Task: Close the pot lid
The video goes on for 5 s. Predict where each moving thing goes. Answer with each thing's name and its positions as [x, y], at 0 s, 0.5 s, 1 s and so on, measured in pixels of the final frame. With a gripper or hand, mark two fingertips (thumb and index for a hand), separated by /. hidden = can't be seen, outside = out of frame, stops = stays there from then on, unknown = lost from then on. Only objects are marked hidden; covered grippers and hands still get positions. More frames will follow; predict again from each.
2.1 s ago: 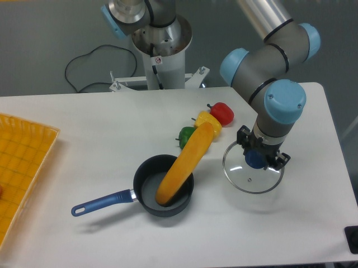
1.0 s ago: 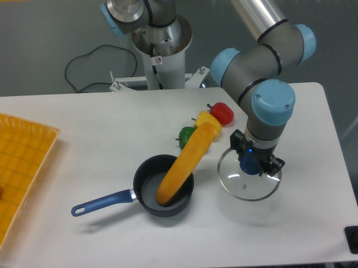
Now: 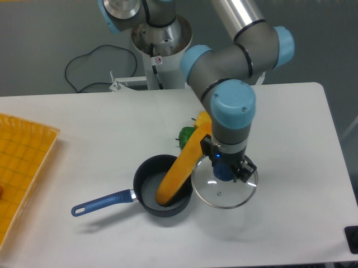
glass lid with blue knob: [224, 180] [208, 178] [195, 176] [180, 173] [173, 169] [170, 168] [171, 168] [174, 165] [172, 167] [169, 168] [168, 170]
gripper: [233, 178]/[218, 167] [216, 176]/[201, 166] [203, 175]/[188, 164] [188, 172]/[174, 162] [178, 168]/[164, 158] [176, 168]/[162, 159] [177, 169]/[164, 159] [179, 166]/[166, 156] [177, 168]/[164, 158] [173, 170]/[160, 160] [173, 171]/[160, 162]

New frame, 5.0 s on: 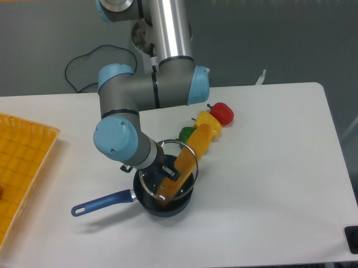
glass lid with blue knob: [168, 170] [167, 172] [165, 173] [166, 175] [166, 176] [167, 176] [167, 176] [167, 176] [149, 188] [132, 197] [121, 199]
dark pot with blue handle: [156, 188] [156, 188] [155, 188] [154, 188] [153, 188] [153, 188] [153, 188] [153, 188] [136, 200] [123, 208] [118, 210]
long orange baguette: [183, 165] [182, 167] [180, 169] [179, 170] [179, 171] [178, 171] [178, 171] [178, 171] [161, 182] [159, 181] [180, 162]
human hand on the left: outside outside outside outside outside outside outside [130, 253]/[120, 245] [99, 236]/[96, 224] [88, 222]/[88, 207] [105, 214]/[102, 195]
human hand on the right: outside outside outside outside outside outside outside outside outside [183, 233]/[193, 218] [193, 203]/[207, 185]
gripper: [173, 171]/[160, 162] [171, 174]/[158, 164] [169, 175]/[156, 165] [169, 177]/[156, 167] [173, 179]/[156, 166] [174, 182]/[155, 167] [174, 182]/[150, 165] [183, 171]/[154, 156] [224, 156]/[194, 142] [265, 144]/[235, 128] [280, 139]/[251, 123]

